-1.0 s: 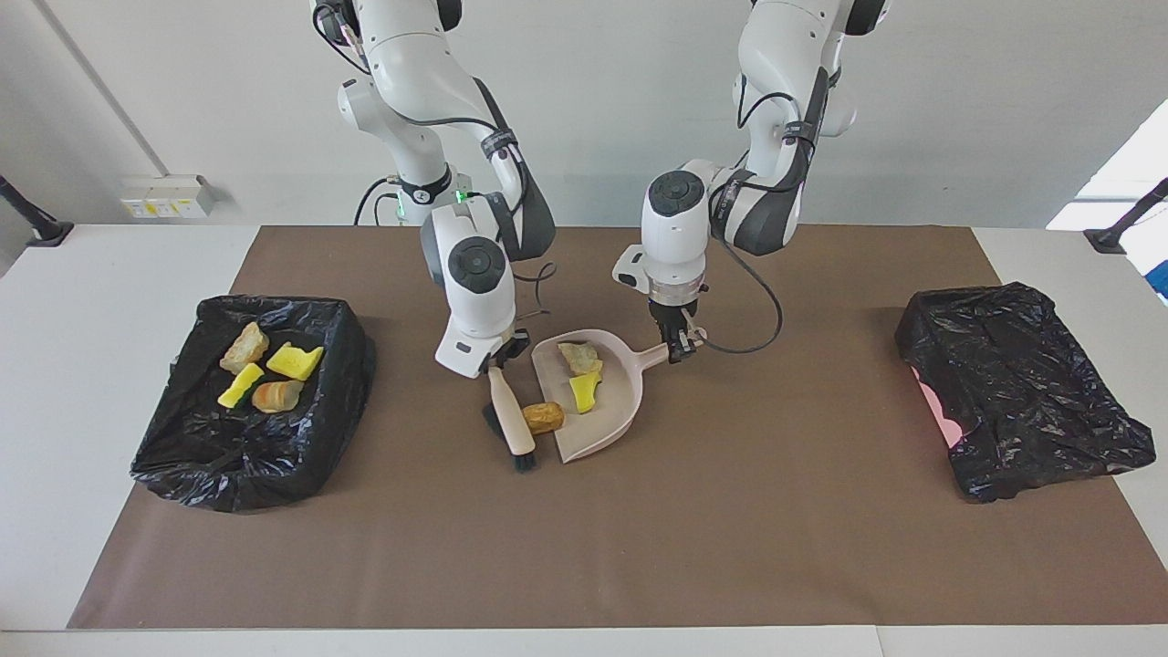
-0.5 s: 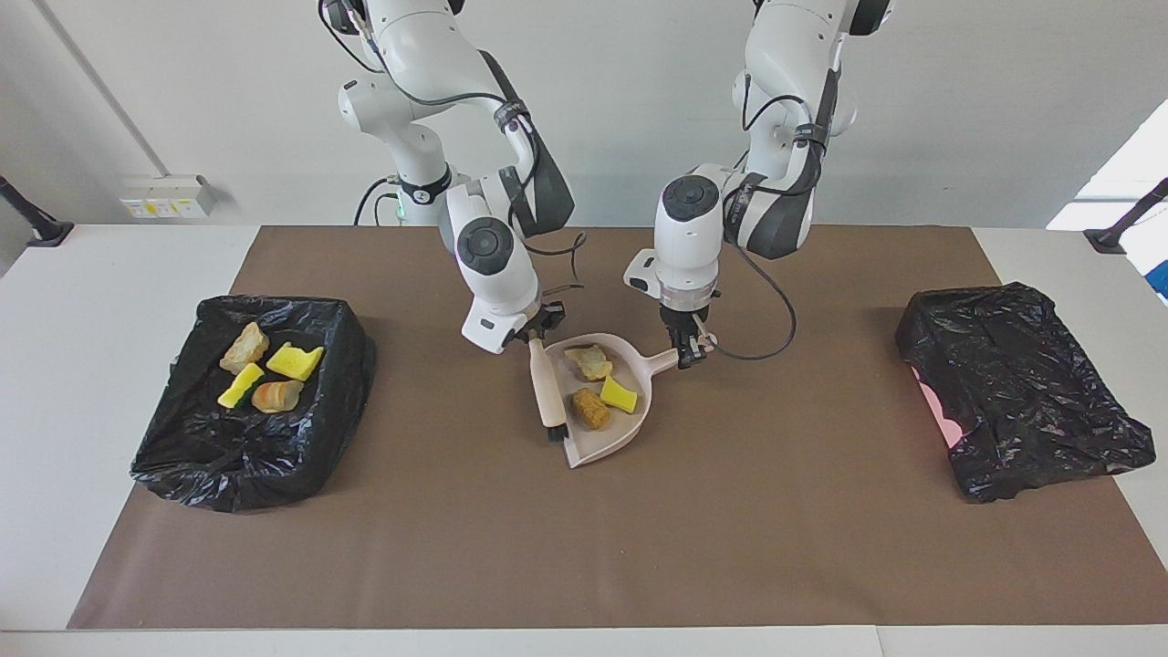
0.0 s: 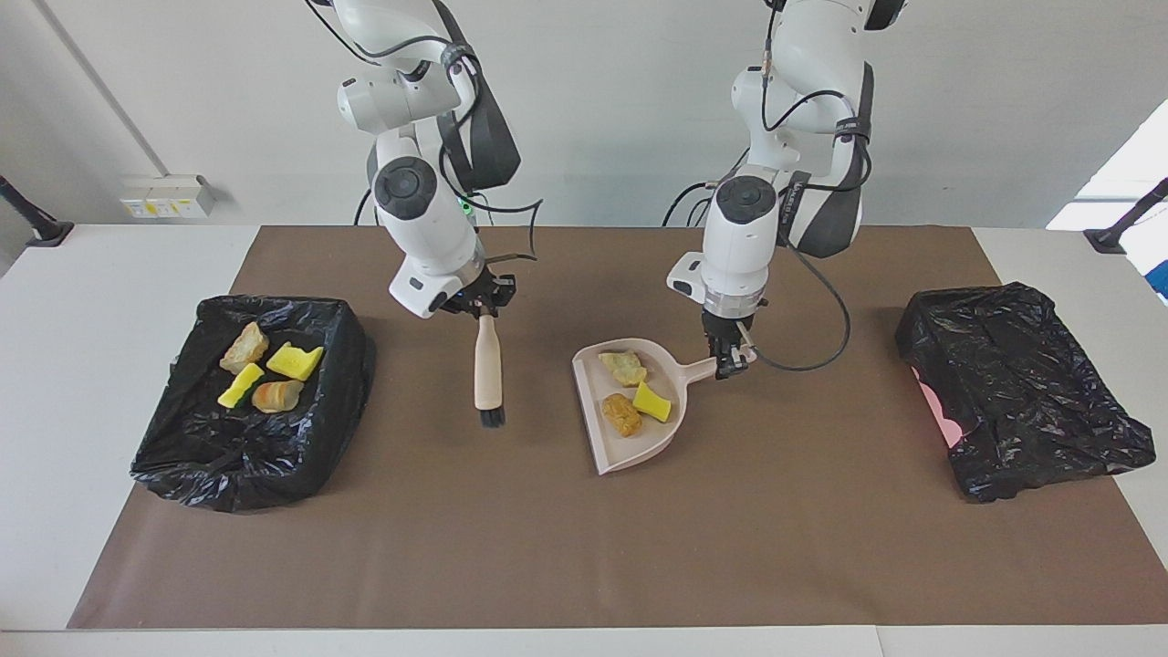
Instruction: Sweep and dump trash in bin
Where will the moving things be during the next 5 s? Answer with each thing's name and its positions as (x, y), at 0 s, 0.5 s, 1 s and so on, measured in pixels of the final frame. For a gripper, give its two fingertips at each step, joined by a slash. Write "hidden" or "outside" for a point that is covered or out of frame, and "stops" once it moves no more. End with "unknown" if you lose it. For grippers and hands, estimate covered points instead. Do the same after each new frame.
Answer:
beige hand brush: (487, 367) (531, 314) (561, 291) (575, 291) stops
pale pink dustpan: (633, 400) (752, 397) (894, 384) (1046, 357) (1085, 337) (1101, 322) (1110, 311) (1098, 310) (1023, 325) (892, 367) (764, 416)
brown nugget: (620, 414) (738, 410) (887, 396) (1045, 371) (1053, 364) (1012, 375) (1001, 385) stops
yellow sponge piece: (652, 401) (774, 396) (916, 379) (1063, 347) (1094, 331) (1094, 324) (1059, 338) hidden hidden (1042, 334) (1042, 334)
pale dumpling-shaped scrap: (622, 367) (732, 362) (861, 350) (994, 329) (1020, 315) (1023, 310) (1012, 334) (1007, 343) hidden hidden (1007, 343)
robot's left gripper: (757, 363)/(764, 377) (898, 349)/(910, 363) (1026, 320)/(1045, 332) (1098, 282)/(1120, 291) (1154, 254)/outside outside outside outside (1075, 260)/(1092, 273) (919, 299)/(938, 308) (775, 326)/(795, 330)
robot's right gripper: (475, 284)/(489, 283) (547, 245)/(560, 245) (561, 249)/(573, 249) (570, 257)/(581, 256) (558, 261)/(596, 259) (533, 268)/(581, 266) (469, 271)/(524, 269) (358, 277)/(419, 273) (292, 222)/(357, 222) (281, 221)/(347, 221) (272, 214)/(340, 210)

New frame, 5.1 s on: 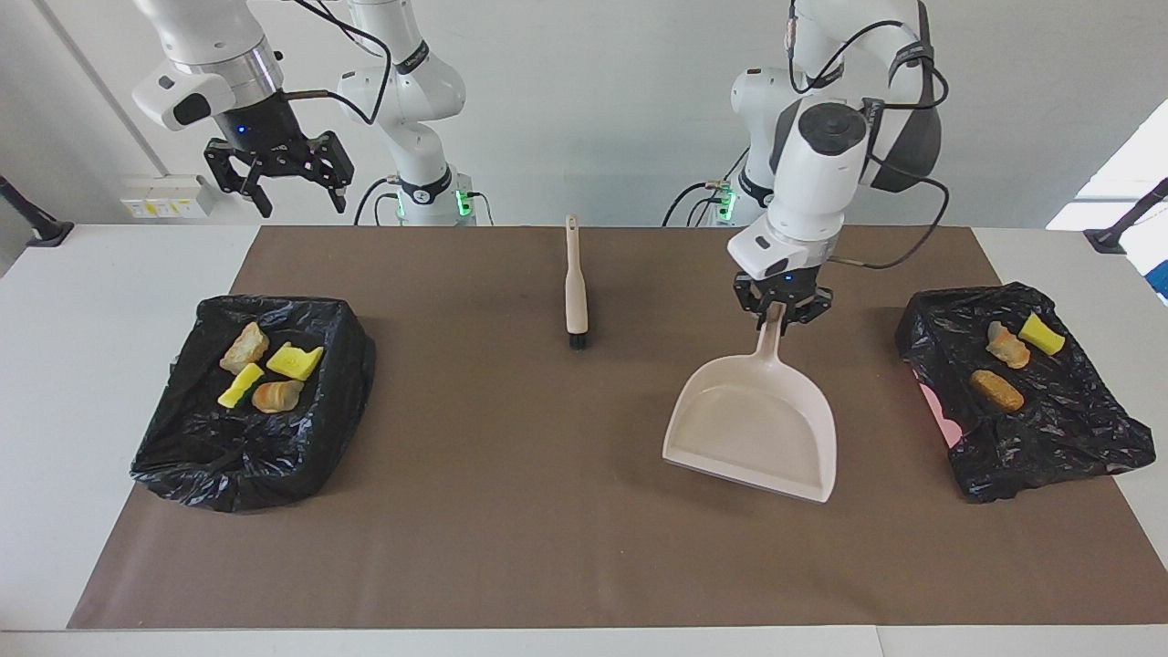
pale pink dustpan: (754, 420) (638, 449) (607, 461) (585, 475) stops
robot's left gripper: (759, 329)/(778, 333) (641, 357)/(659, 359) (605, 369)/(623, 371) (577, 391)/(594, 392) (572, 394)/(596, 395) (596, 372)/(652, 374) (736, 302)/(797, 306) (844, 256)/(912, 260) (892, 205)/(962, 211) (894, 201)/(963, 208) (902, 199)/(971, 205)

